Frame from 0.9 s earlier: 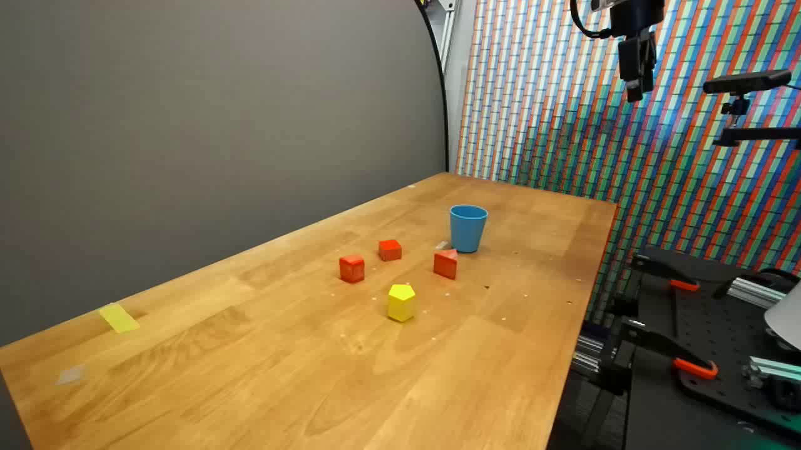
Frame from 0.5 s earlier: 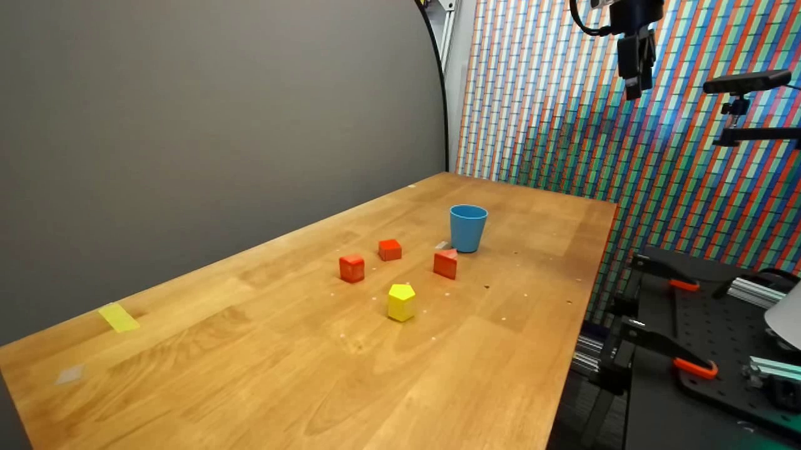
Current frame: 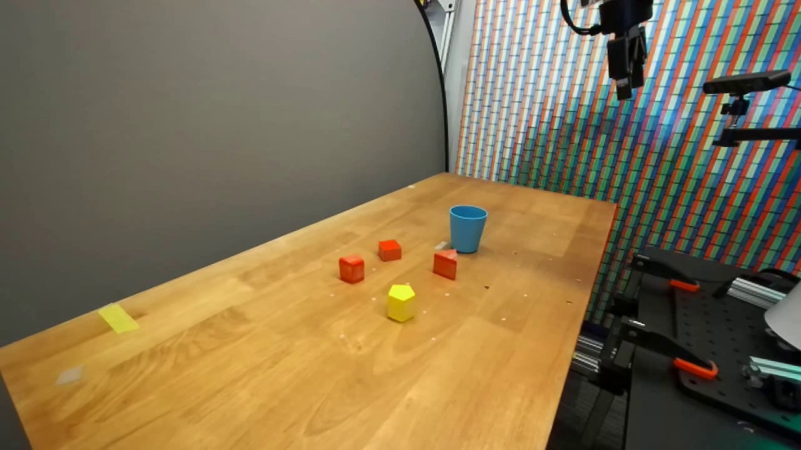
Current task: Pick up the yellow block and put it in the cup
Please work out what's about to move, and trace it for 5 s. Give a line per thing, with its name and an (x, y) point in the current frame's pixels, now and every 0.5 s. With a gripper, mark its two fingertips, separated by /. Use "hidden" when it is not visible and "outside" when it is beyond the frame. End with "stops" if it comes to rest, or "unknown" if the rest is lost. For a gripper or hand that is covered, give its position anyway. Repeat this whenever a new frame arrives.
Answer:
yellow block: (400, 301) (400, 301) (400, 301) (400, 301) (400, 302) (400, 303) (400, 305) (399, 306) (390, 283) (406, 213) (447, 173)
gripper: (637, 87)/(626, 99) (552, 117)/(549, 137) (477, 170)/(482, 197) (433, 213)/(445, 244) (416, 234)/(439, 252) (413, 271)/(445, 284) (405, 298)/(439, 313) (401, 309)/(421, 319) (389, 289)/(402, 300) (407, 210)/(412, 221) (455, 173)/(453, 182)

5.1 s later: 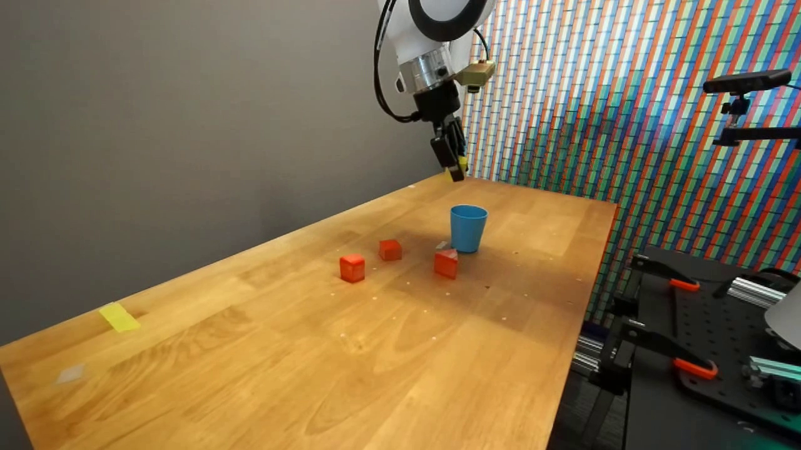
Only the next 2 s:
yellow block: (458, 165) (472, 178) (474, 191) hidden hidden
gripper: (463, 172)/(460, 180) (480, 187)/(474, 194) (478, 206)/(471, 212) (474, 190)/(462, 205) (451, 139)/(439, 162)

